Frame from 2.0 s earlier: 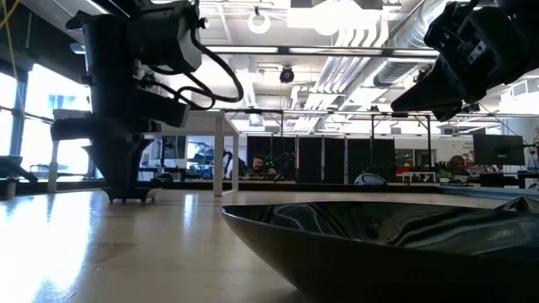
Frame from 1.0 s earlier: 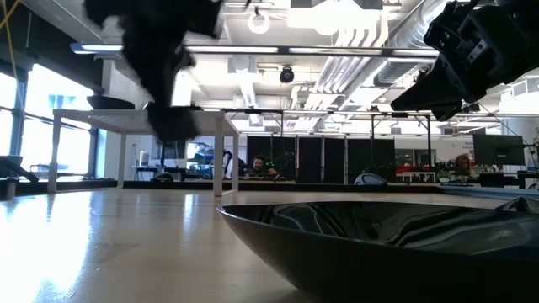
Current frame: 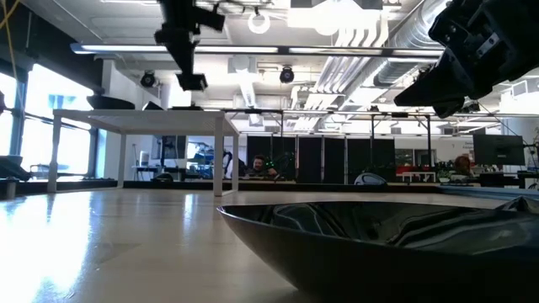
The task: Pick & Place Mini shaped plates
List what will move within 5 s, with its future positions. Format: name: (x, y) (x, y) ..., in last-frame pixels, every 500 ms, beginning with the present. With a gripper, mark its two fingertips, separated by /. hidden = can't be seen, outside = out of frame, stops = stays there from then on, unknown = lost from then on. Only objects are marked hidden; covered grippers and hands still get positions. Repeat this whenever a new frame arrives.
small black square plate: (192, 82) (190, 94) (188, 104) stops
black boat-shaped plate: (524, 209) (524, 209) (524, 209) (524, 209) (524, 209) (524, 209) (524, 209) (524, 209) (524, 209) (524, 209) (509, 208)
robot's left gripper: (190, 79)/(190, 79) (190, 96)/(190, 96) (187, 103)/(187, 104) (189, 102)/(187, 104) (180, 89)/(179, 90) (223, 65)/(223, 64) (205, 59)/(205, 58) (198, 74)/(198, 73) (198, 77)/(197, 76) (197, 79)/(197, 78) (197, 81)/(196, 81)
robot's right gripper: (396, 102)/(396, 102) (395, 99)/(395, 99) (394, 99)/(394, 99) (394, 99)/(394, 99) (394, 99)/(394, 99) (396, 89)/(396, 89) (416, 91)/(411, 99) (536, 183)/(506, 202) (532, 205)/(502, 220) (532, 212)/(514, 220) (534, 204)/(532, 205)

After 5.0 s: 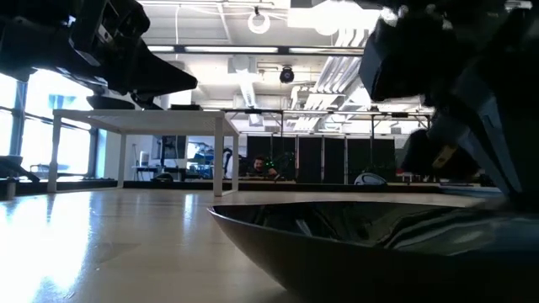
black boat-shaped plate: (509, 208) (365, 129) (221, 144) (219, 187) (221, 195) (221, 195) (221, 195) (221, 195) (219, 195) (211, 195) (200, 172)
robot's left gripper: (197, 81)/(196, 81) (197, 81)/(197, 80) (197, 84)/(197, 83) (197, 86)/(197, 86) (196, 91)/(195, 90) (202, 105)/(202, 104) (199, 124)/(200, 124) (196, 169)/(210, 164) (191, 196)/(207, 192) (198, 194)/(202, 193) (197, 184)/(197, 184)
robot's right gripper: (534, 204)/(532, 205) (411, 118)/(411, 118) (251, 143)/(252, 143) (234, 170)/(237, 175) (258, 183)/(259, 183) (287, 141)/(287, 141) (330, 131)/(330, 131) (354, 114)/(354, 114) (358, 112)/(358, 112) stops

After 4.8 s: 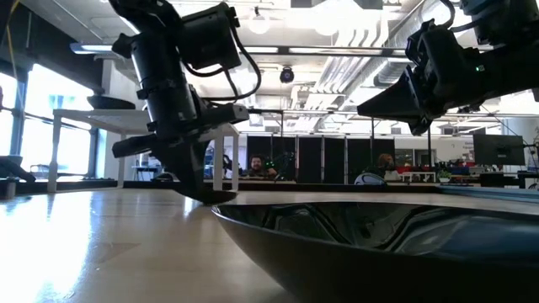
black boat-shaped plate: (206, 195) (191, 136) (175, 77) (154, 75) (147, 90) (150, 97) (153, 104) stops
robot's left gripper: (198, 194)/(199, 194) (193, 145)/(193, 145) (170, 83)/(170, 83) (148, 78)/(148, 78) (138, 92)/(138, 92) (143, 105)/(143, 105) (144, 112)/(145, 112) (148, 92)/(158, 89) (170, 71)/(172, 71) (206, 46)/(206, 46) (203, 40)/(203, 40)
robot's right gripper: (357, 111)/(357, 111) (358, 111)/(358, 111) (357, 108)/(357, 108) (357, 108)/(357, 108) (357, 107)/(357, 107) (358, 106)/(358, 106) (358, 106)/(358, 106) (358, 106)/(358, 106) (358, 106)/(358, 106) (359, 116)/(359, 116) (370, 146)/(370, 146)

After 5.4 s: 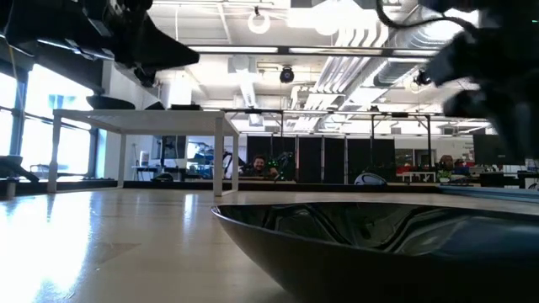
black boat-shaped plate: hidden hidden hidden hidden hidden (426, 135) (272, 124) (240, 164) (221, 180) (214, 197) (213, 196)
robot's left gripper: (199, 55)/(199, 55) (195, 70)/(195, 69) (195, 70)/(195, 69) (195, 69)/(195, 69) (195, 69)/(195, 69) (193, 66)/(193, 66) (193, 66)/(193, 66) (193, 68)/(193, 68) (192, 72)/(192, 72) (192, 71)/(192, 71) (192, 66)/(192, 66)
robot's right gripper: (528, 161)/(515, 163) outside outside outside outside (409, 136)/(409, 136) (271, 128)/(271, 128) (248, 171)/(249, 172) (235, 187)/(236, 188) (223, 188)/(235, 198) (248, 156)/(248, 156)

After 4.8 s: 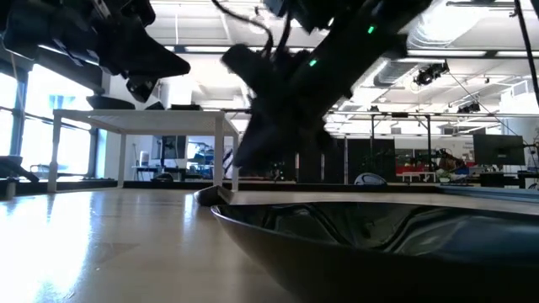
black boat-shaped plate: (213, 196) (213, 196) (213, 196) (213, 196) (212, 194) (206, 186) (201, 177) (189, 129) (168, 72) (159, 68) (152, 83)
robot's left gripper: (189, 67)/(189, 67) (200, 93)/(200, 92) (194, 136)/(207, 127) (187, 180)/(202, 175) (187, 197)/(203, 192) (196, 195)/(198, 194) (188, 192)/(188, 192) (189, 136)/(189, 136) (157, 68)/(157, 68) (147, 73)/(147, 73) (141, 85)/(141, 85)
robot's right gripper: (234, 166)/(242, 170) (273, 149)/(273, 149) (347, 129)/(347, 129) (376, 113)/(376, 114) (376, 112)/(376, 112) (376, 112)/(376, 112) (376, 112)/(376, 112) (376, 112)/(376, 112) (376, 109)/(376, 109) (376, 105)/(376, 105) (380, 103)/(380, 103)

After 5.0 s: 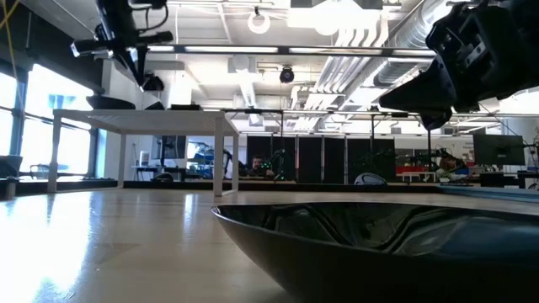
black boat-shaped plate: (152, 83) (152, 100) (154, 103) (156, 106) stops
glossy black round dish: (392, 249) (392, 249) (392, 249) (392, 249) (392, 249) (392, 249) (392, 249) (392, 249) (409, 205) (397, 252) (386, 254)
robot's left gripper: (141, 85)/(141, 85) (140, 100)/(140, 100) (142, 101)/(142, 101) (145, 108)/(147, 107) (149, 97)/(155, 96) (181, 71)/(181, 71) (212, 58)/(212, 58) (218, 81)/(218, 81) (223, 95)/(223, 95) stops
robot's right gripper: (380, 103)/(380, 103) (379, 98)/(379, 98) (379, 95)/(379, 95) (379, 96)/(379, 96) (379, 96)/(379, 96) (380, 95)/(380, 95) (371, 101)/(371, 101) (364, 102)/(363, 117) (394, 181)/(382, 205) (420, 206)/(409, 227) (418, 214)/(418, 215)

